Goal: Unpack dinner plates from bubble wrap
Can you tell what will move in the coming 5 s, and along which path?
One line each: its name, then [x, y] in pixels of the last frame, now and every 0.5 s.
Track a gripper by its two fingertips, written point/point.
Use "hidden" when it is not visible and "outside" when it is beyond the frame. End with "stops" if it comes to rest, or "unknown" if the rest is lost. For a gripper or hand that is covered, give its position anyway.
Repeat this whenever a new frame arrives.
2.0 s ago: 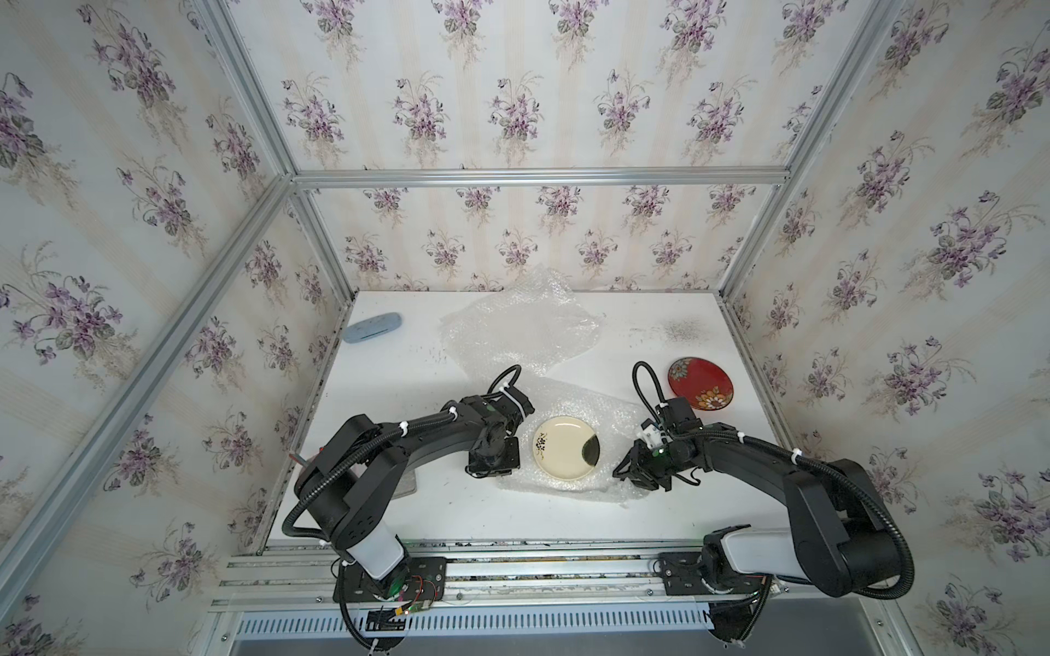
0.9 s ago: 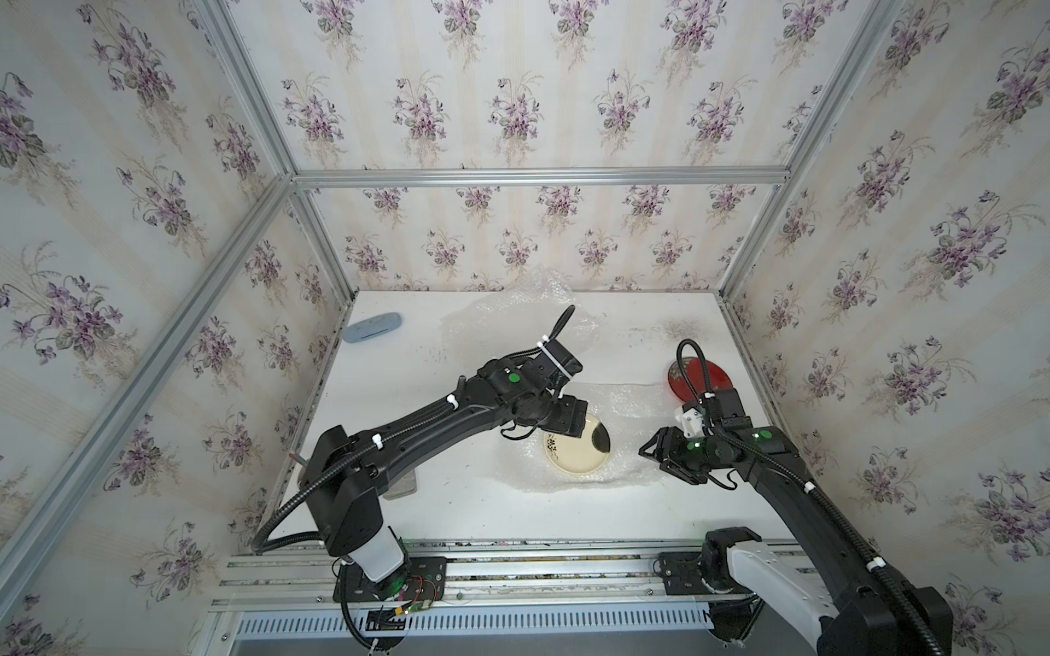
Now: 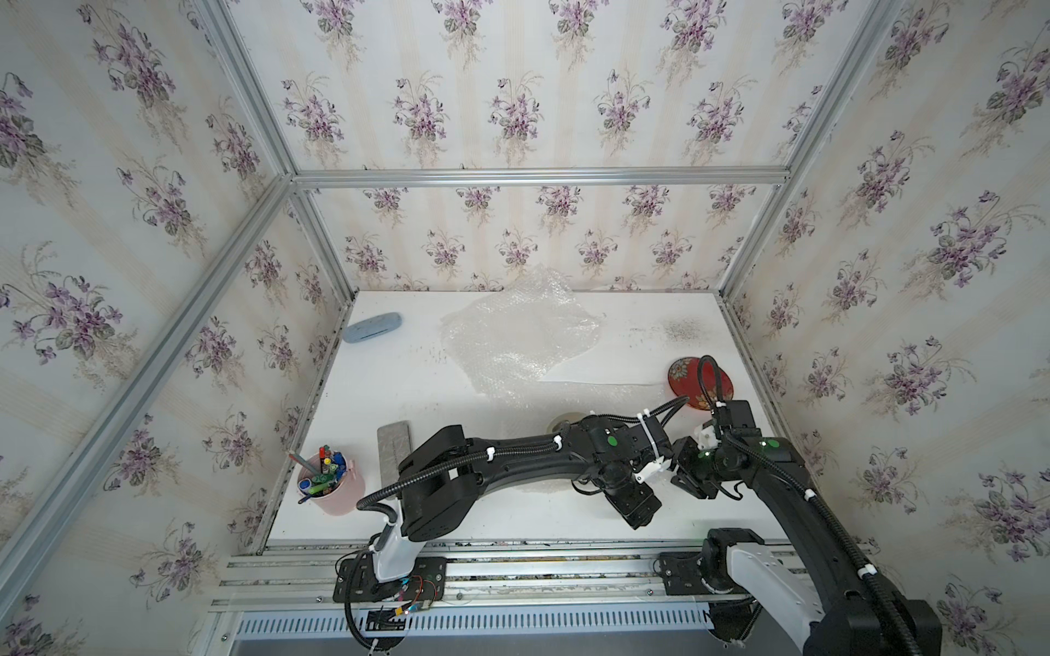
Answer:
robot's left gripper: [620, 491]/[647, 521] [619, 482]/[642, 510] [623, 482]/[635, 497] [616, 488]/[620, 493] [605, 488]/[610, 493] [581, 447]/[609, 466] [510, 451]/[542, 454] [492, 461]/[523, 459] [514, 428]/[554, 424] [536, 444]/[573, 437] [546, 443]/[570, 438]
robot's right gripper: [655, 463]/[671, 480] [645, 469]/[657, 487] [650, 464]/[661, 482] [646, 469]/[647, 471] [654, 462]/[654, 463] [642, 420]/[649, 427] [603, 443]/[609, 449] [625, 468]/[633, 475] [617, 424]/[624, 432] [608, 435]/[617, 442] [606, 442]/[614, 448]

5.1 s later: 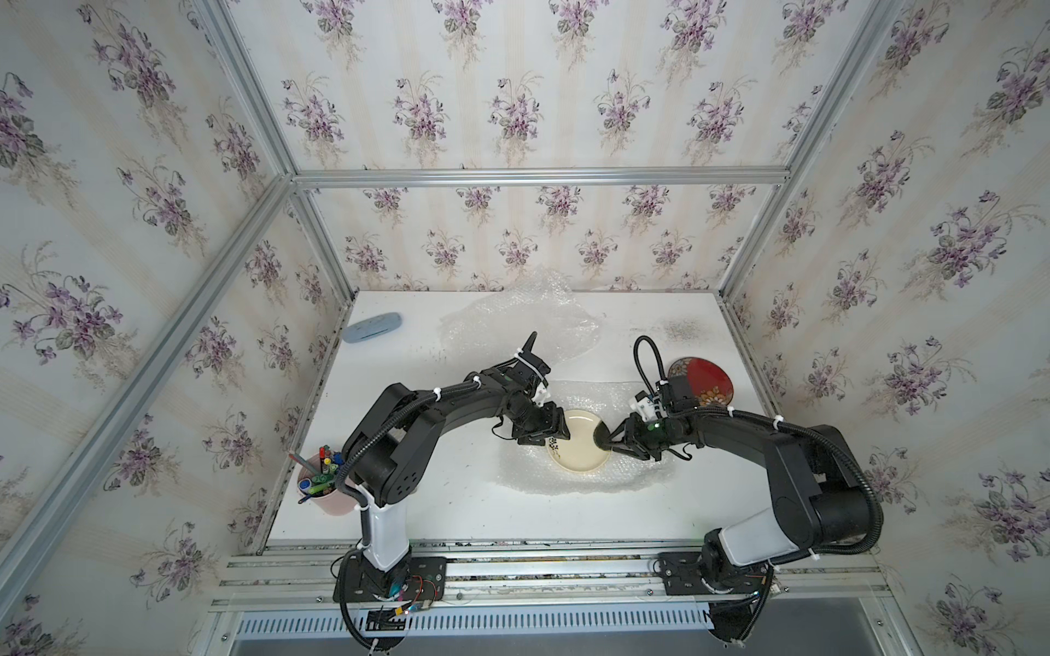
cream plate with dark patch: [577, 440] [581, 432] [597, 413] [637, 373] [678, 349] [693, 362] [695, 379] stops
robot's left gripper: [546, 443]/[570, 438] [554, 439]/[573, 435] [540, 431]/[575, 423] [521, 426]/[557, 419] [498, 444]/[535, 438] [485, 459]/[522, 452] [478, 466]/[516, 459] [474, 468]/[512, 458] [474, 491]/[511, 475] [488, 485]/[519, 470] [492, 470]/[493, 469]
robot's right gripper: [606, 442]/[613, 448] [602, 440]/[605, 442] [617, 430]/[618, 430] [657, 381]/[658, 382] [699, 368]/[699, 369] [709, 386]/[709, 387] [708, 398]/[708, 400] [712, 383]/[719, 409] [654, 457]/[674, 481] [641, 469]/[657, 487] [642, 471]/[642, 472]

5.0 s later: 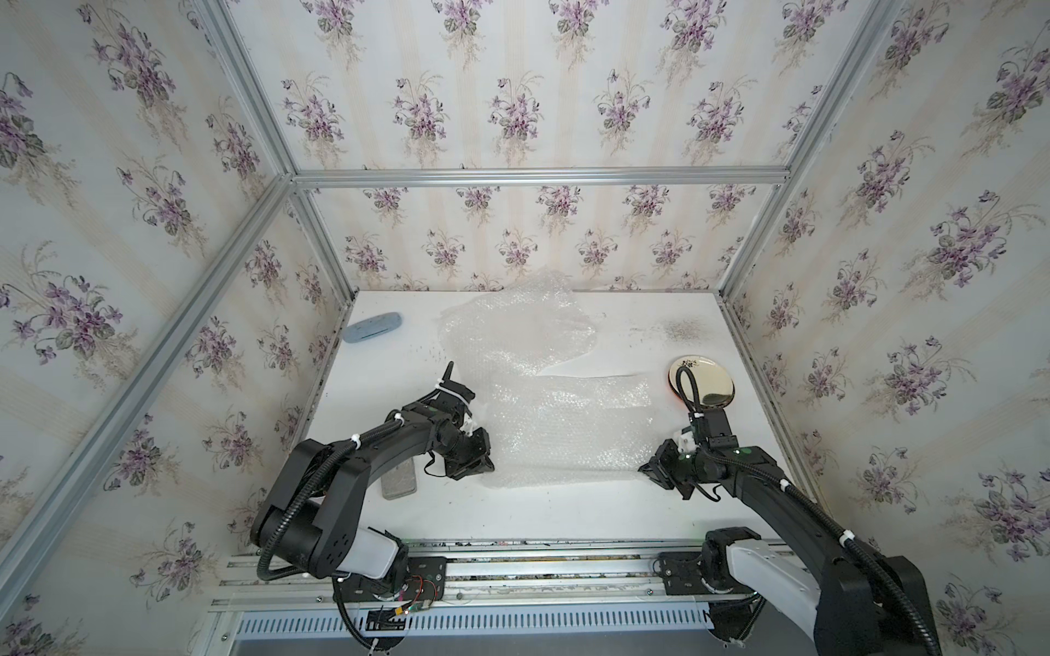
clear bubble wrap sheet: [573, 430] [563, 426] [560, 423] [564, 421] [566, 423] [566, 427] [565, 430] [563, 430] [562, 415] [561, 340] [545, 296]
robot's left gripper: [492, 470]/[493, 469] [480, 448]/[481, 447] [482, 447]/[483, 446] [485, 448]/[486, 447] [490, 450]/[491, 449] [494, 452]/[495, 452] [471, 452]/[496, 441] [471, 452]/[500, 442] [485, 466]/[502, 460] [500, 358]/[501, 358] [483, 313]/[484, 312]
robot's right gripper: [642, 471]/[642, 472] [637, 472]/[637, 473] [624, 460]/[632, 472] [644, 470]/[645, 470] [643, 447]/[656, 456] [635, 457]/[652, 467] [629, 440]/[650, 451] [627, 463]/[650, 477] [624, 459]/[626, 461] [622, 338]/[623, 338] [591, 266]/[591, 267]

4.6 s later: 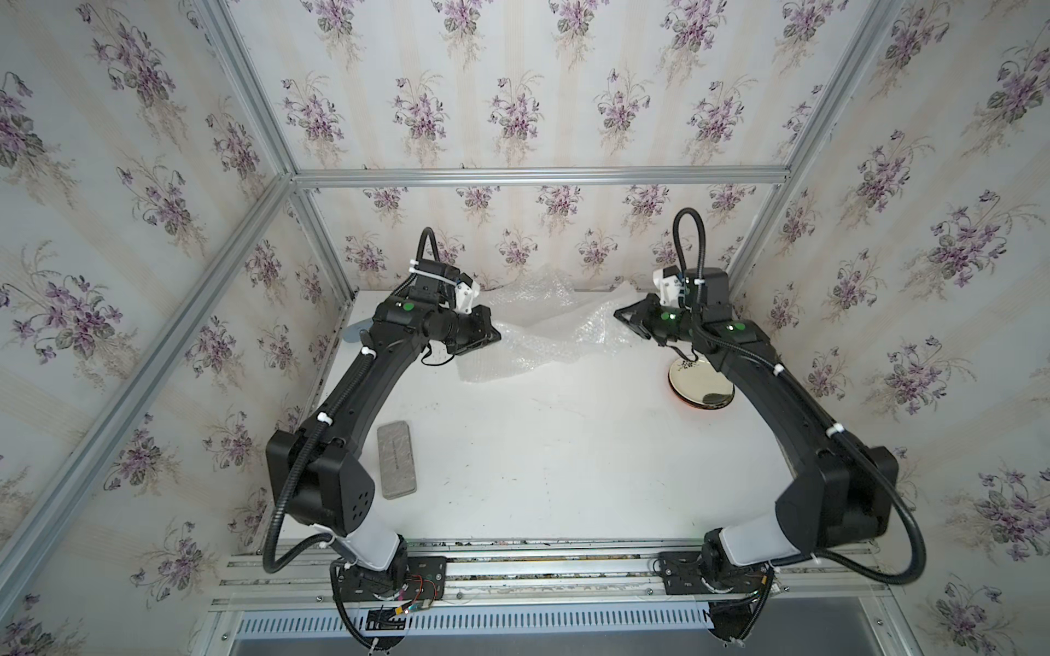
clear bubble wrap sheet: [561, 325] [541, 288] [537, 248] [555, 184] [512, 259] [520, 328] stops
crumpled clear bubble wrap sheet: [517, 326] [514, 329] [511, 331] [504, 331] [497, 351] stops
robot's left gripper: [499, 338]/[500, 337] [480, 308]/[480, 307] [468, 263]/[469, 263] [471, 250]/[472, 250] [471, 325]/[472, 324] [469, 360]/[489, 351] [435, 364]/[474, 347] [409, 410]/[452, 394] [405, 405]/[447, 394] [399, 397]/[442, 394] [400, 389]/[441, 388]
robot's right gripper: [616, 314]/[616, 315] [586, 268]/[586, 269] [586, 230]/[587, 230] [625, 174]/[625, 174] [586, 266]/[587, 267] [579, 298]/[588, 306] [608, 288]/[626, 298] [645, 332]/[670, 335] [672, 364]/[701, 366] [668, 367]/[694, 369] [671, 378]/[698, 380]

